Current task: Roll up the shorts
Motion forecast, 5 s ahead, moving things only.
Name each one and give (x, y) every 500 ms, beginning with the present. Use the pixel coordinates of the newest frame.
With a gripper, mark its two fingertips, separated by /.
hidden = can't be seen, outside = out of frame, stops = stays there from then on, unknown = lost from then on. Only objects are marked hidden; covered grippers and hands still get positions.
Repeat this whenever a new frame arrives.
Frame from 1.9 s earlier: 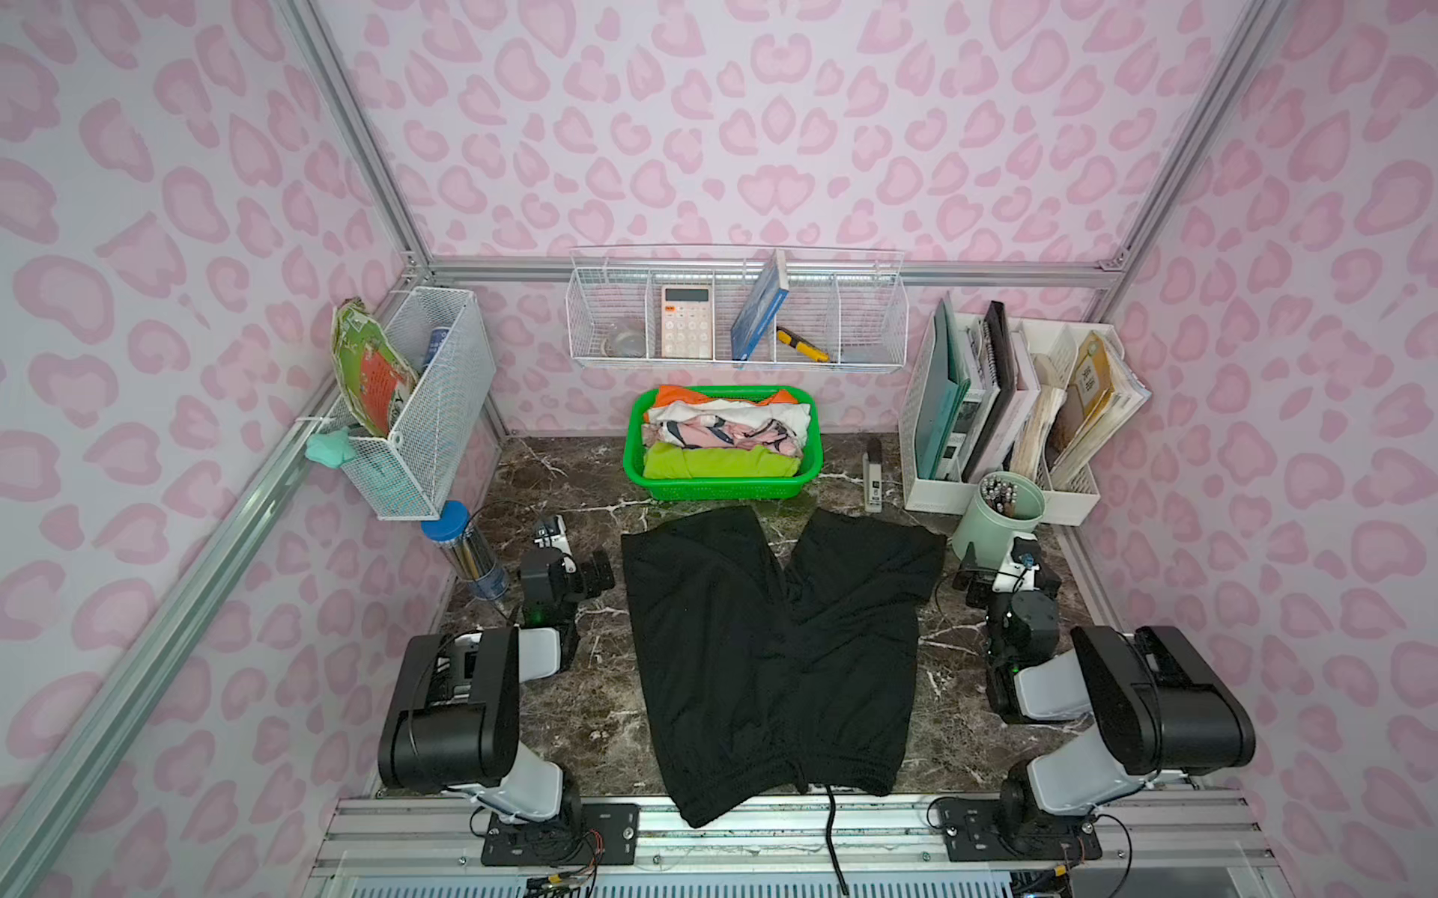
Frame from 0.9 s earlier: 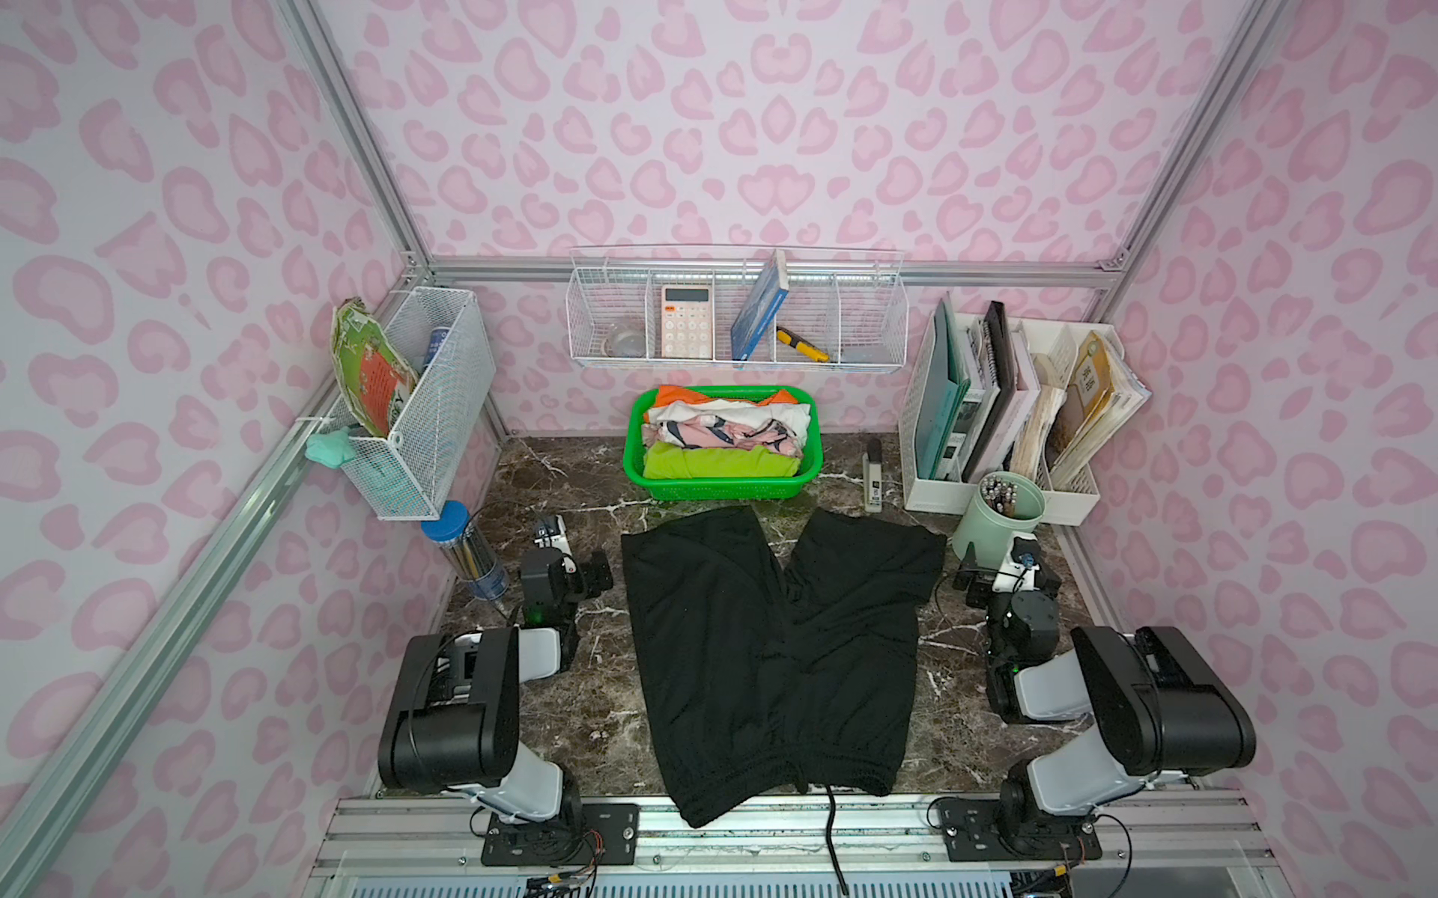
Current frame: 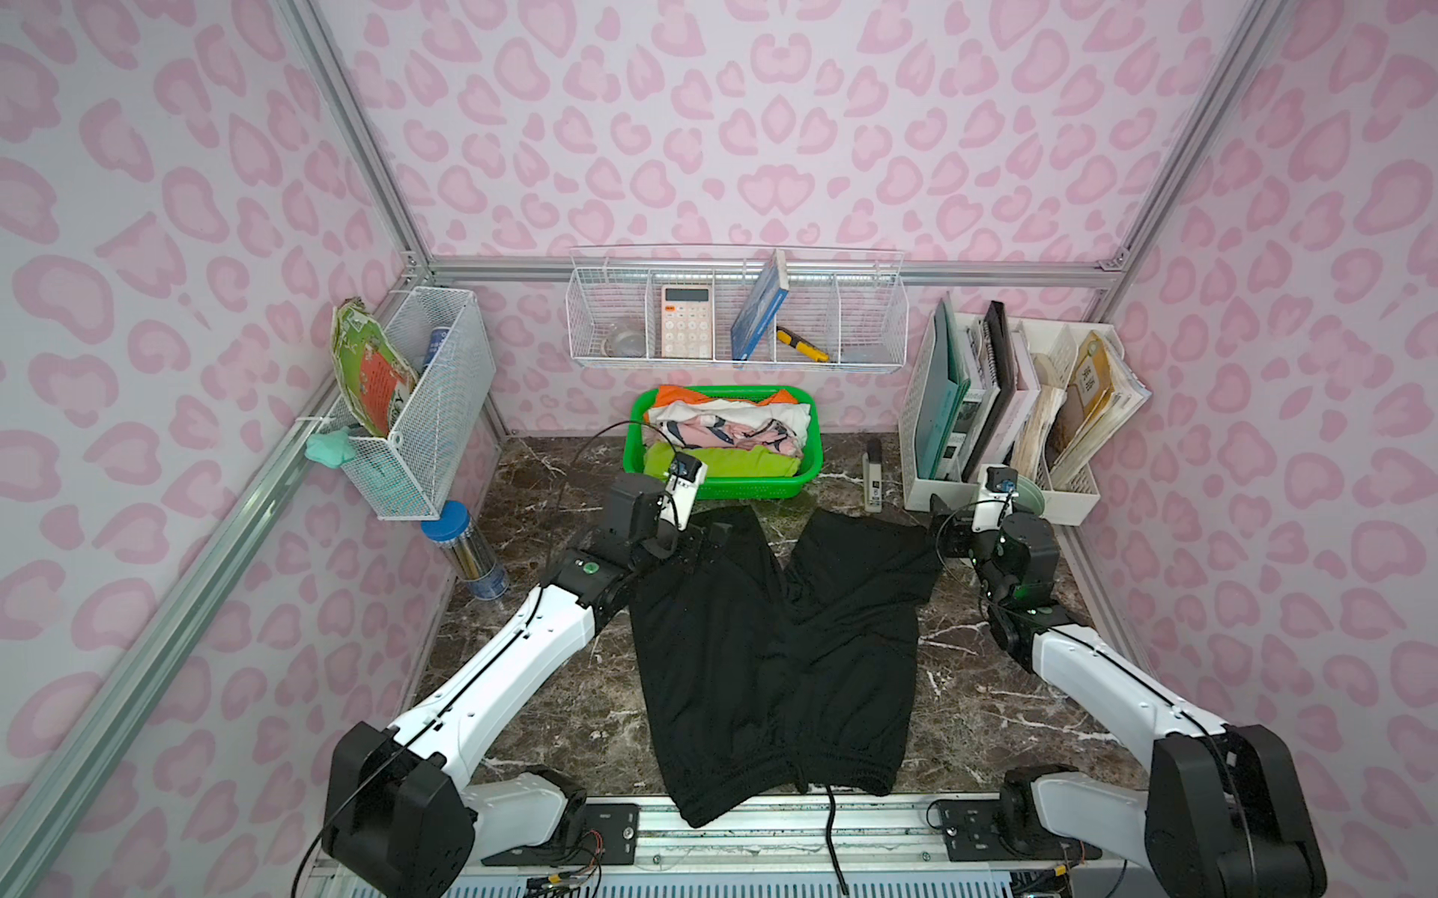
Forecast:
black shorts: (775, 656) (775, 656) (775, 656) (775, 656) (775, 656) (776, 658) (777, 659) (777, 658) (759, 649) (733, 647) (726, 648)
robot's left gripper: (675, 505)/(729, 528) (794, 595)/(839, 637) (871, 647)/(910, 700) (880, 680)/(913, 739) (880, 703)/(911, 755) (890, 720)/(909, 745) (892, 733)/(895, 737) (898, 712)/(900, 715) (867, 665)/(870, 669) (792, 670)/(796, 672) (759, 676)/(763, 678)
robot's right gripper: (935, 496)/(994, 497) (914, 523)/(962, 530) (906, 552)/(947, 563) (903, 562)/(943, 574) (901, 558)/(940, 569) (898, 556)/(936, 566) (910, 563)/(912, 563) (914, 549)/(916, 549) (848, 500)/(850, 500) (731, 519)/(733, 518) (729, 551)/(730, 550)

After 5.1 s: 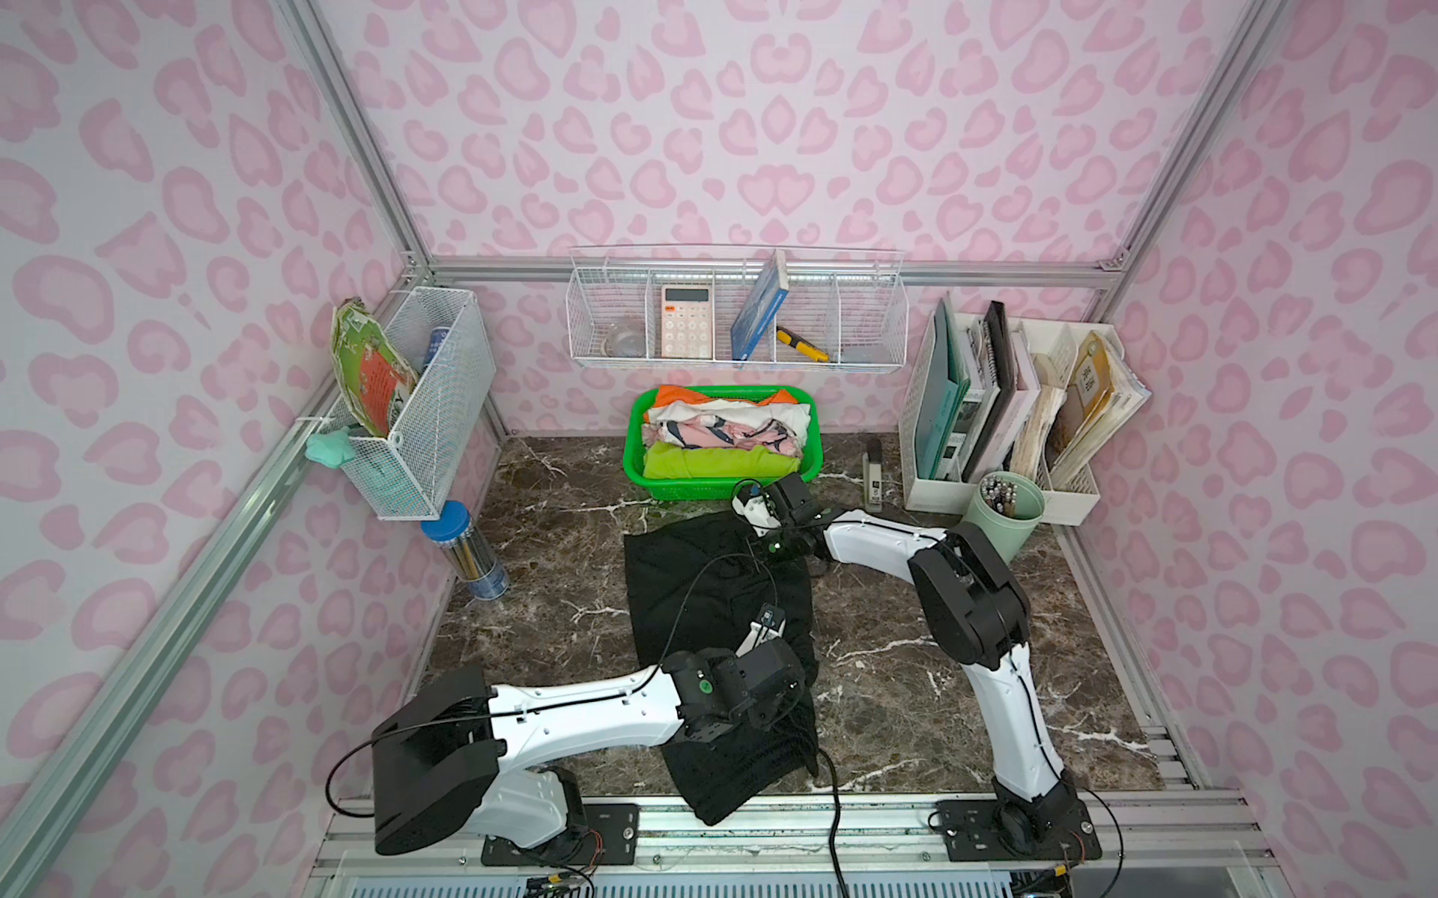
black shorts: (726, 649) (762, 649) (785, 633) (779, 625) (775, 629) (774, 630) (771, 633) (778, 628) (791, 620) (807, 611) (807, 611)
robot's left gripper: (760, 677)/(764, 679) (789, 675)/(792, 677) (794, 661)/(798, 663) (742, 658)/(746, 659) (688, 655)/(735, 663) (683, 612)/(738, 620) (787, 601)/(789, 601) (783, 613)/(785, 614) (756, 606)/(757, 607) (729, 602)/(730, 603) (785, 562)/(787, 562)
robot's right gripper: (739, 558)/(741, 557) (807, 562)/(809, 562) (832, 511)/(835, 510) (762, 492)/(764, 491) (742, 523)/(764, 513) (801, 518)/(819, 512) (823, 599)/(825, 599) (833, 602)/(835, 603) (851, 586)/(852, 586) (864, 576)/(866, 576) (866, 573)/(867, 573)

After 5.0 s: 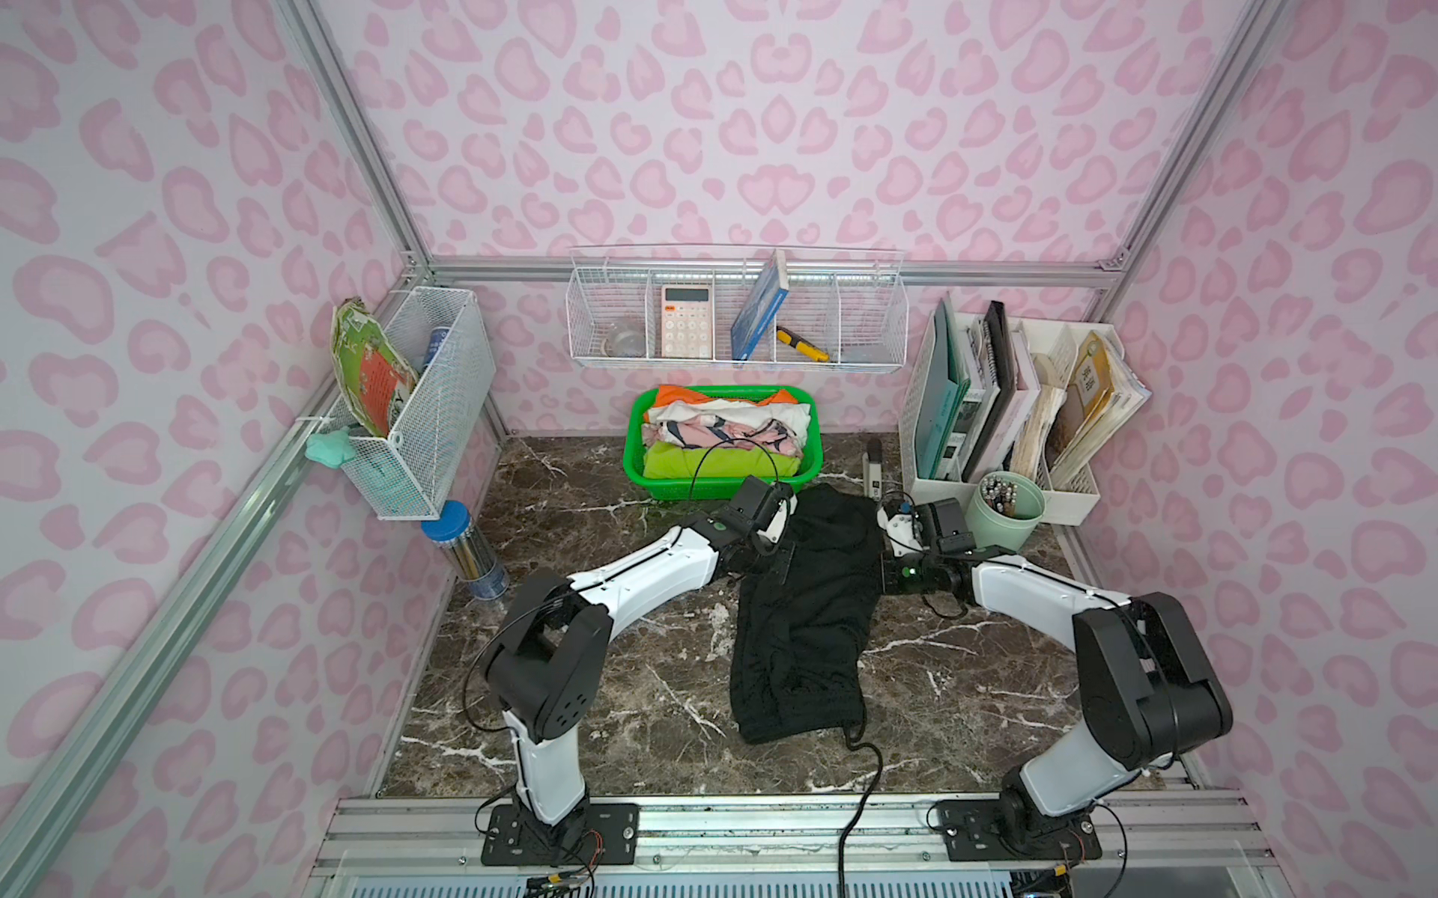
robot's left gripper: (785, 562)/(787, 562) (794, 568)/(796, 569) (750, 571)/(751, 571) (715, 560)/(717, 560) (778, 603)/(779, 604) (796, 672)/(798, 673) (782, 683)/(783, 684) (768, 697)/(770, 697) stops
robot's right gripper: (866, 573)/(867, 573) (850, 609)/(851, 610) (841, 604)/(842, 604) (848, 605)/(849, 605) (852, 615)/(883, 614) (853, 674)/(890, 677) (839, 694)/(870, 695) (832, 703)/(861, 703) (826, 708)/(848, 705) (815, 709)/(830, 707) (808, 703)/(820, 705)

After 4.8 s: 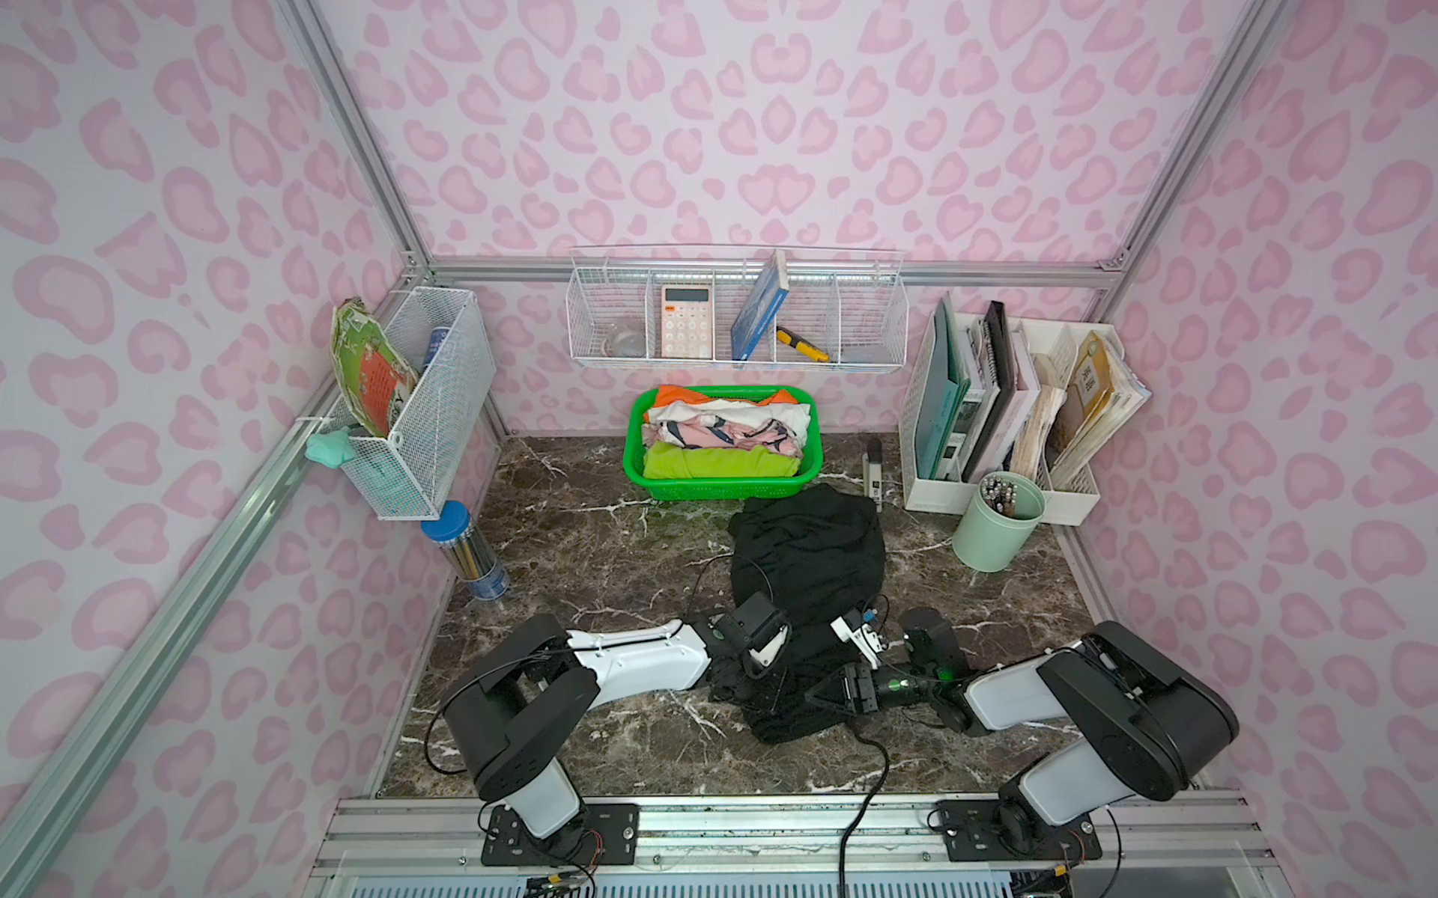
robot's left gripper: (776, 704)/(778, 704) (776, 699)/(778, 700) (754, 619)/(777, 634) (788, 630)/(823, 691) (801, 624)/(828, 681) (790, 619)/(815, 667) (789, 630)/(805, 657) (794, 640)/(798, 647) (784, 645)/(789, 652) (789, 669)/(793, 678) (791, 684)/(795, 691)
robot's right gripper: (808, 703)/(823, 705) (817, 703)/(820, 703) (805, 653)/(809, 655) (805, 629)/(808, 632) (811, 628)/(814, 632) (813, 633)/(816, 636) (815, 633)/(817, 637) (817, 633)/(820, 638) (838, 612)/(853, 634) (881, 599)/(915, 608) (878, 604)/(919, 585)

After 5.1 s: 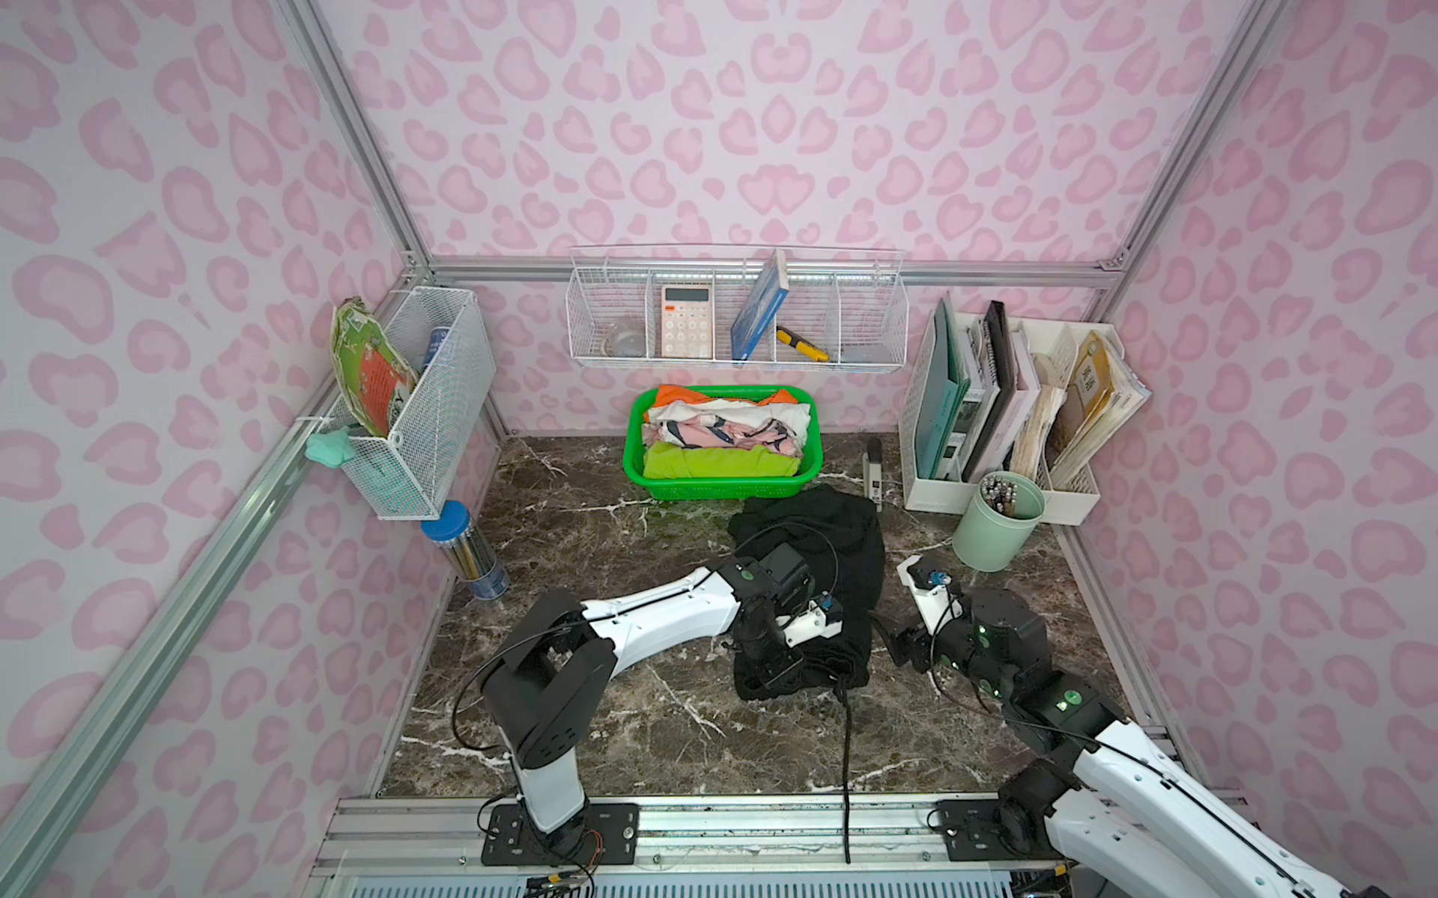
robot's left gripper: (792, 680)/(796, 686) (794, 668)/(798, 673) (789, 664)/(794, 667) (788, 664)/(793, 666) (787, 662)/(792, 664) (788, 662)/(792, 664) (781, 656)/(792, 662) (740, 614)/(768, 628) (714, 580)/(744, 607) (766, 615)/(782, 657) (780, 626)/(792, 686)
robot's right gripper: (870, 613)/(910, 584) (844, 687)/(861, 625) (833, 715)/(832, 651) (821, 699)/(819, 639) (815, 683)/(815, 632) (811, 672)/(810, 645) (810, 667)/(810, 660) (822, 676)/(821, 669) (820, 662)/(821, 655) stops

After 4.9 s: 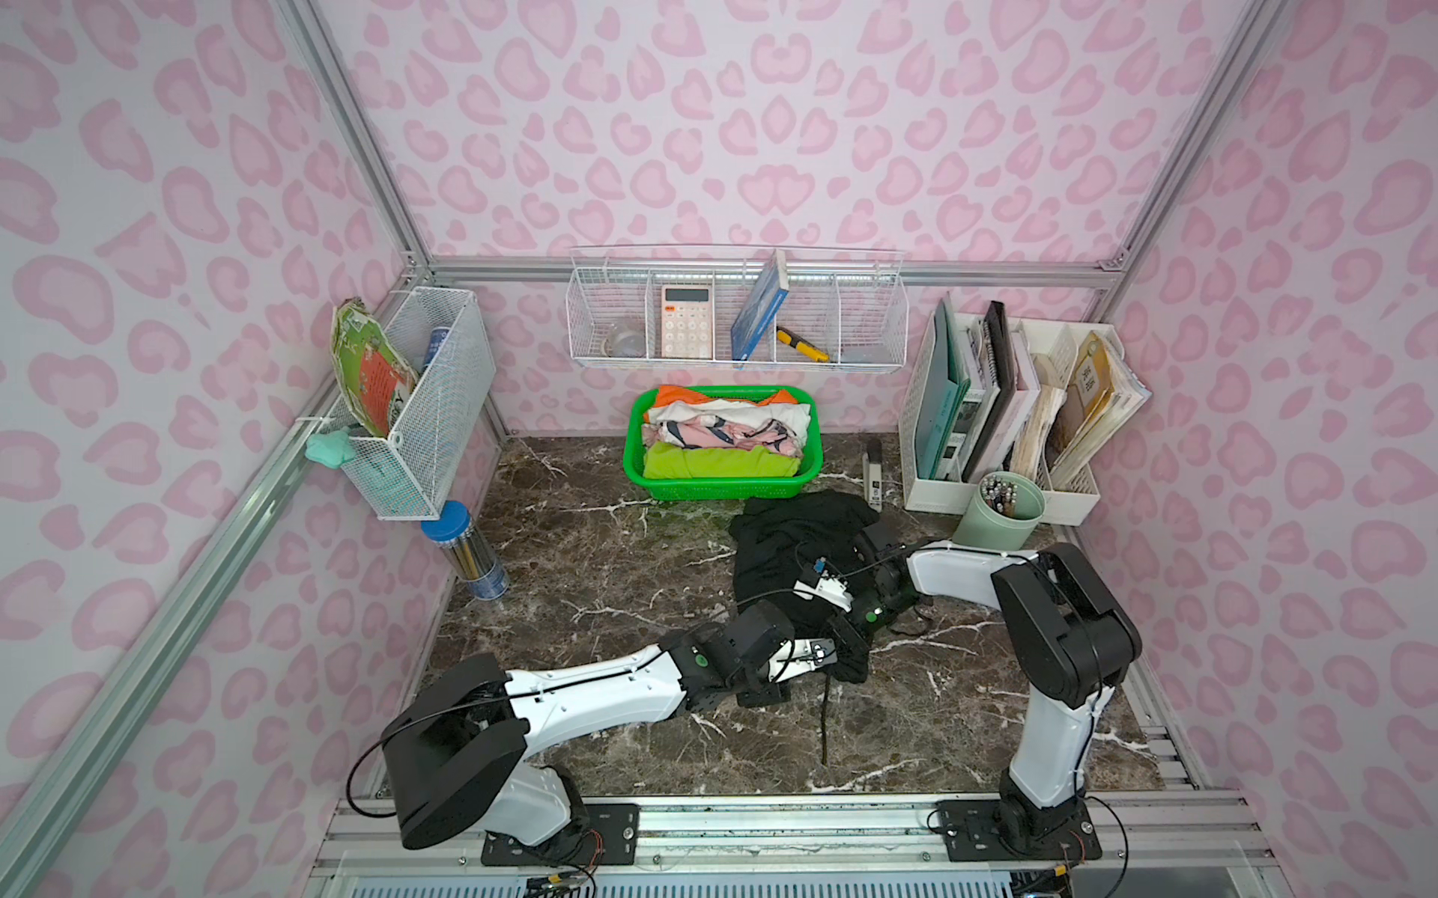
robot's left gripper: (778, 635)/(786, 679) (783, 635)/(791, 692) (789, 647)/(790, 654) (791, 654)/(793, 662) (790, 658)/(793, 666) (791, 661)/(794, 666) (790, 660)/(794, 663) (788, 665)/(793, 667) (786, 664)/(791, 666) (768, 637)/(793, 656) (717, 594)/(749, 626)
robot's right gripper: (812, 656)/(814, 654) (812, 656)/(814, 654) (813, 657)/(817, 650) (833, 611)/(858, 593) (866, 579)/(906, 557) (844, 627)/(874, 574) (833, 693)/(835, 631) (824, 685)/(824, 632) (826, 661)/(826, 655) (832, 671)/(831, 661) (830, 673)/(830, 663)

